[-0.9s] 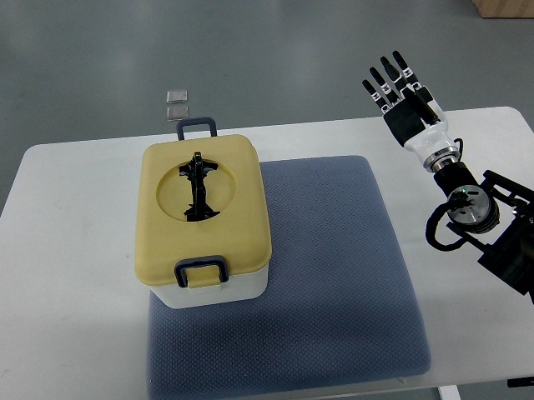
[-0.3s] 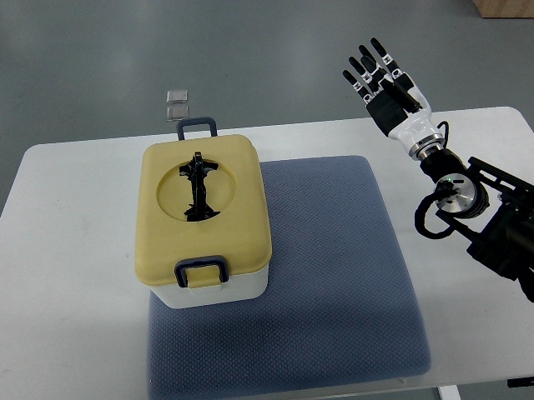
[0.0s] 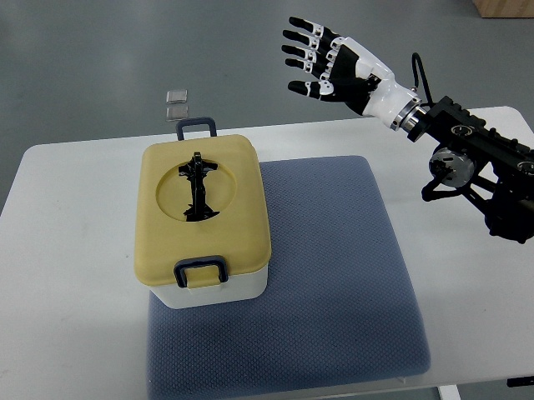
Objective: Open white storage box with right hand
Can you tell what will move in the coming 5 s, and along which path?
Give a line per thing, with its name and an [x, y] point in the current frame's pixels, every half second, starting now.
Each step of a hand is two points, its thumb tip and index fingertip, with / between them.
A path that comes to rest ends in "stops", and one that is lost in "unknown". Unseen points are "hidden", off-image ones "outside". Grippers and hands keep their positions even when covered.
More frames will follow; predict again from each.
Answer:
yellow box lid with black handle: [203, 208] [203, 208] [203, 208] [203, 208] [203, 205] [204, 201] [240, 145] [356, 158] [363, 211] [358, 232] [356, 234]
white and black robot hand: [290, 86]/[286, 62] [244, 141]/[179, 77] [238, 165]/[169, 117] [222, 183]/[155, 136] [212, 174]/[163, 150] [203, 164]/[171, 163] [242, 99]/[207, 101] [367, 118]/[335, 119] [378, 180]/[349, 180] [371, 215]/[326, 179] [391, 123]/[359, 52]

